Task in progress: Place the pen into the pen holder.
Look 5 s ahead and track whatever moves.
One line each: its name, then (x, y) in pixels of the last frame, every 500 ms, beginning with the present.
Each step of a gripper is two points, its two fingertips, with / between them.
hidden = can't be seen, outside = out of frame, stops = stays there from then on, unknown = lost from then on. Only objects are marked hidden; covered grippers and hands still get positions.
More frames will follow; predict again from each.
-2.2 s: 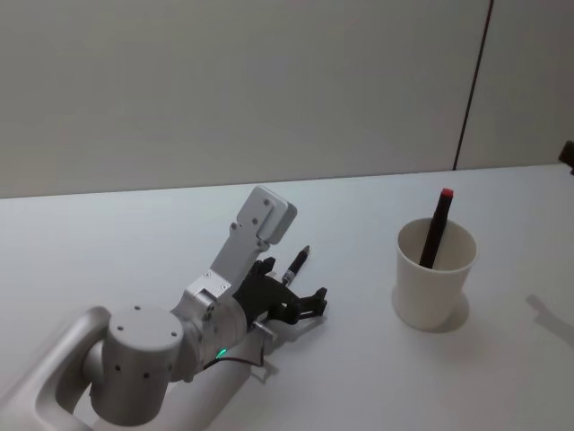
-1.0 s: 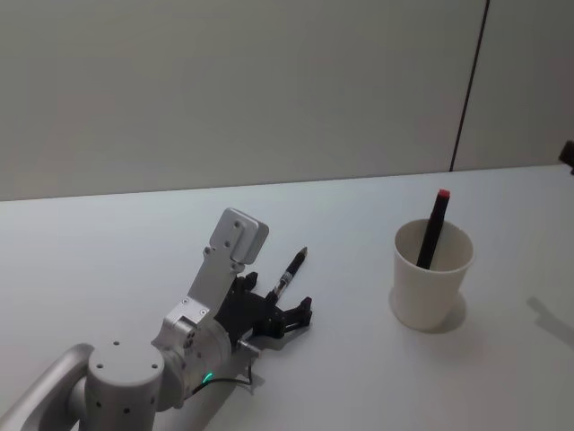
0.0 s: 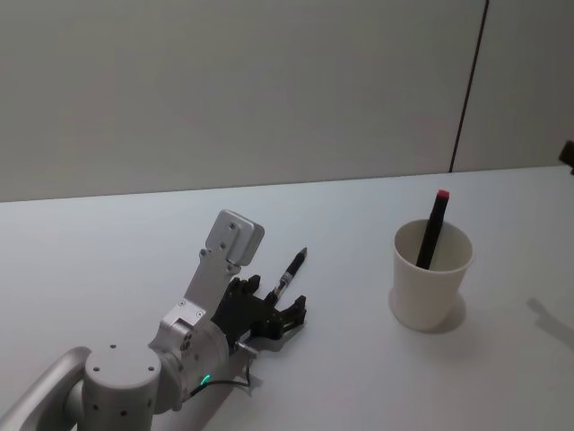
black and silver pen: (282, 286) (282, 286) (282, 286) (282, 286) (282, 286) (282, 286) (282, 286) (282, 286) (283, 286) (283, 264) (282, 209)
robot's left gripper: (256, 286)/(298, 308) (258, 288)/(295, 307) (261, 289)/(293, 305) (263, 290)/(290, 304) (265, 291)/(287, 303) (267, 293)/(285, 302) (269, 294)/(282, 301) (270, 296)/(280, 300) (271, 296)/(280, 300) (271, 277)/(280, 281) (270, 222)/(280, 227)

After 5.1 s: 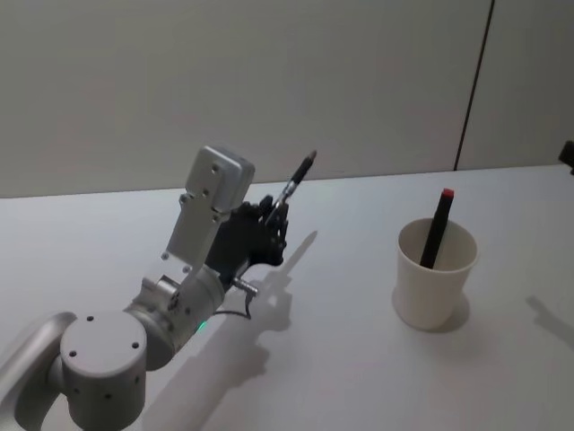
black and silver pen: (282, 198) (323, 111) (364, 23) (377, 20) (383, 38) (379, 59) (372, 81) (366, 103) (361, 75) (356, 66) (354, 63)
robot's left gripper: (270, 209)/(281, 215) (290, 134)/(302, 140) (340, 42)/(354, 48) outside/(383, 3) (365, 43)/(379, 50) (354, 105)/(367, 111) (350, 129)/(362, 136) (348, 118)/(360, 124) (343, 94)/(356, 99) (339, 86)/(352, 90) (338, 84)/(351, 88)
robot's right gripper: (567, 148)/outside (567, 148)/outside (567, 148)/outside (567, 148)/outside (567, 148)/outside (557, 141)/outside (526, 107)/(563, 113) (502, 48)/(520, 71) (489, 3)/(495, 38) outside/(499, 30) outside/(491, 20)

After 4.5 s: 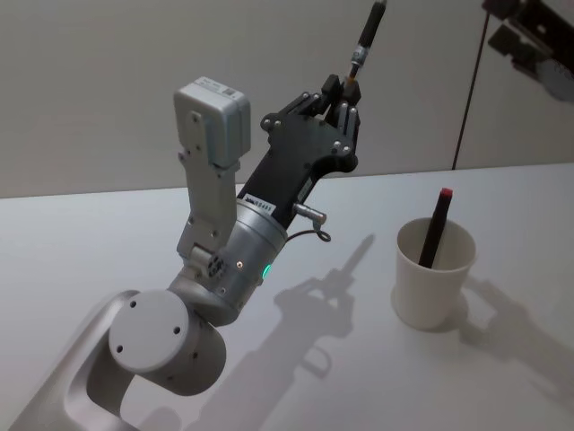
robot's right gripper: outside/(499, 30) outside/(491, 20) outside/(440, 12) outside/(397, 28) (359, 12)/(378, 40) (348, 9)/(368, 40) (337, 6)/(357, 38) (336, 6)/(355, 37) (339, 12)/(350, 29) (347, 20)/(349, 25) (346, 20)/(349, 25)

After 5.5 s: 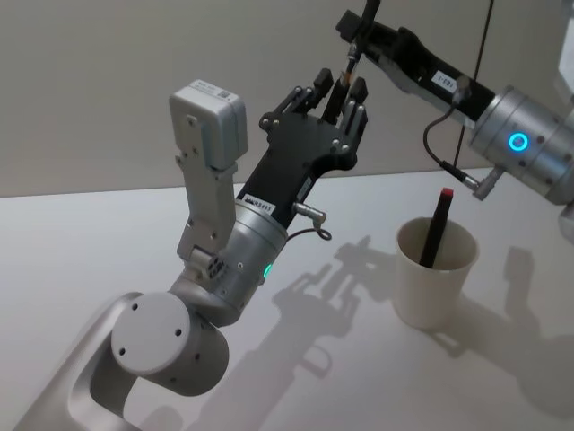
black and silver pen: (352, 61) (353, 60) (368, 44) (426, 0) (487, 0) (493, 76) (468, 177) (465, 179) (453, 158) (430, 177) (420, 195)
robot's left gripper: (333, 80)/(357, 87) (317, 73)/(376, 91) (310, 72)/(382, 94) (310, 72)/(382, 94) (286, 62)/(357, 88) (203, 5)/(278, 42) outside outside outside stops
robot's right gripper: (346, 20)/(349, 25) (346, 20)/(349, 25) (356, 3)/(359, 8) outside outside (477, 30)/(482, 31) (447, 142)/(453, 140) (441, 152)/(448, 149) (431, 130)/(439, 125) (407, 142)/(415, 137) (394, 162)/(402, 157)

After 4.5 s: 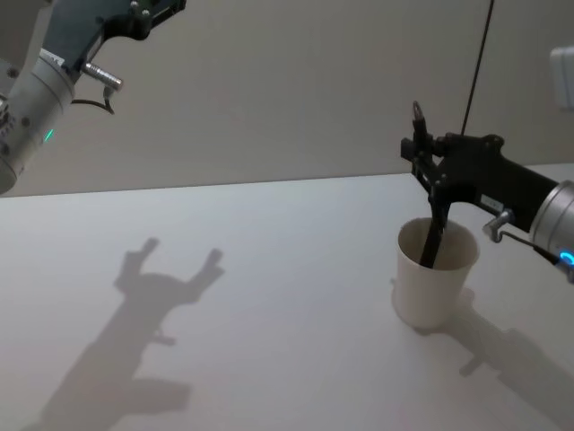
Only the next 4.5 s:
black and silver pen: (430, 177) (420, 195) (419, 231) (419, 254) stops
black marker with red end: (430, 250) (430, 250) (442, 252) (448, 253) stops
robot's left gripper: outside outside outside outside outside outside/(205, 17) (204, 91)/(266, 125) (238, 151)/(295, 180) stops
robot's right gripper: (407, 142)/(415, 137) (394, 162)/(402, 157) (379, 175)/(404, 155) (371, 171)/(418, 133) (397, 101)/(455, 53) outside outside (454, 54)/(526, 12) (448, 133)/(513, 106) (442, 197)/(503, 177)

